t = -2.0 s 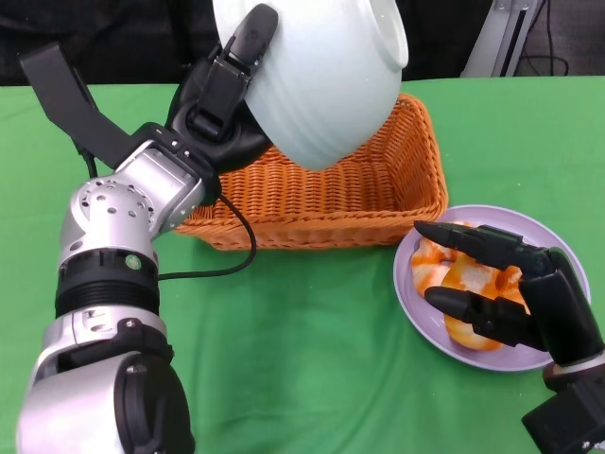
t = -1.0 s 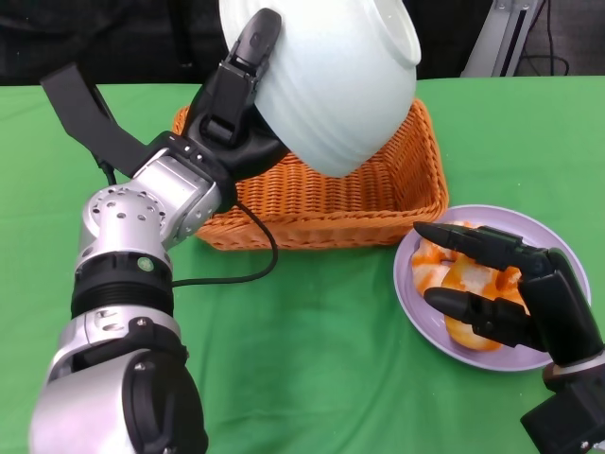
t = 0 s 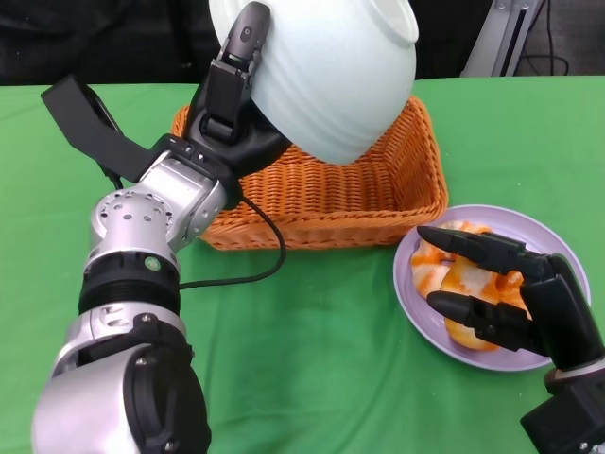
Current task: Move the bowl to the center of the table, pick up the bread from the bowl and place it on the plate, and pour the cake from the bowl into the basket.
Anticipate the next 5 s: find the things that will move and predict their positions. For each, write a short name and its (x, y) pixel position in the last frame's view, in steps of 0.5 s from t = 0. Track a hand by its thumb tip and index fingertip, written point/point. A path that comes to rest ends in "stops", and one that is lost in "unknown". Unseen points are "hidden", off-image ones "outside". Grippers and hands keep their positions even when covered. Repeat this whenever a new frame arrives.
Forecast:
pale blue bowl: (312, 48) (310, 36) (308, 24) (306, 15) (308, 13) (309, 13) (308, 14) (296, 9) (291, 3) (268, 11) (264, 36)
left robot hand: (259, 6)/(269, 42) (254, 3)/(267, 27) (250, 1)/(264, 13) (246, 0)/(261, 4) (247, 0)/(263, 3) (262, 2)/(267, 4) (283, 6)/(271, 9) (288, 32)/(269, 11) (294, 59)/(265, 26) (268, 108)/(244, 74) (250, 148)/(247, 117)
right robot hand: (428, 298)/(418, 229) (429, 301)/(417, 232) (429, 303)/(417, 235) (429, 308)/(416, 241) (429, 308)/(416, 241) (430, 306)/(417, 239) (431, 303)/(419, 235) (432, 301)/(421, 232) (441, 288)/(431, 219) (446, 277)/(439, 208) (446, 272)/(437, 203)

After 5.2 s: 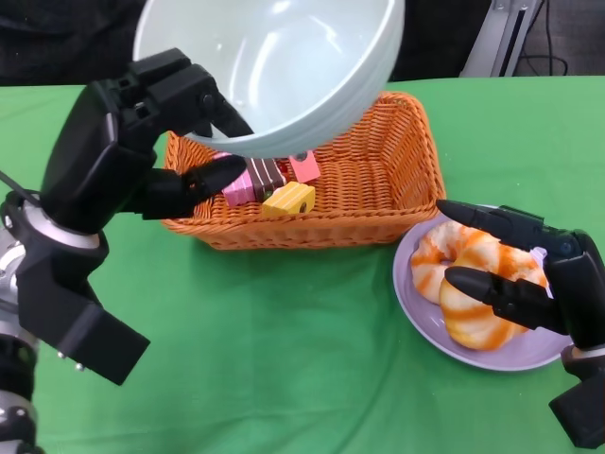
pale blue bowl: (268, 47) (267, 91) (249, 169) (242, 221) (260, 285) (264, 323) (257, 343) (244, 346) (245, 332) (253, 335) (254, 337)
left robot hand: (242, 163)/(251, 134) (228, 207)/(238, 190) (200, 282)/(212, 270) (185, 329)/(198, 320) (183, 378)/(198, 369) (178, 409)/(193, 399) (172, 421)/(191, 410) (167, 413)/(197, 400) (165, 404)/(212, 373) (160, 439)/(235, 360) (158, 436)/(238, 332)
right robot hand: (445, 272)/(437, 203) (447, 271)/(439, 201) (453, 266)/(445, 196) (454, 263)/(446, 193) (454, 263)/(446, 192) (454, 262)/(447, 191) (454, 262)/(447, 191) stops

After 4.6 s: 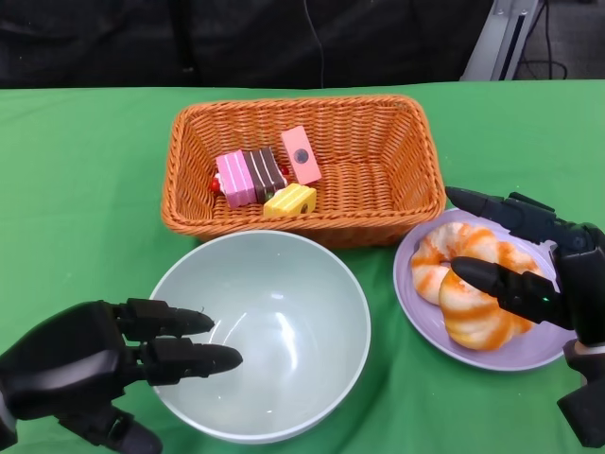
left robot hand: (159, 448)/(240, 358) (158, 434)/(237, 325) (166, 388)/(226, 267) (178, 288)/(200, 183) (173, 221)/(174, 152) (160, 221)/(161, 175) (152, 226)/(154, 203) (146, 234)/(150, 228) (140, 238)/(145, 233) (138, 230)/(144, 223) (140, 230)/(146, 223)
right robot hand: (452, 263)/(446, 191) (451, 267)/(446, 195) (451, 270)/(445, 198) (450, 269)/(444, 197) (451, 264)/(446, 194) (460, 252)/(452, 197) (477, 241)/(458, 215) (493, 231)/(468, 228) (497, 224)/(471, 221) (500, 220)/(472, 219) (502, 220)/(472, 220)

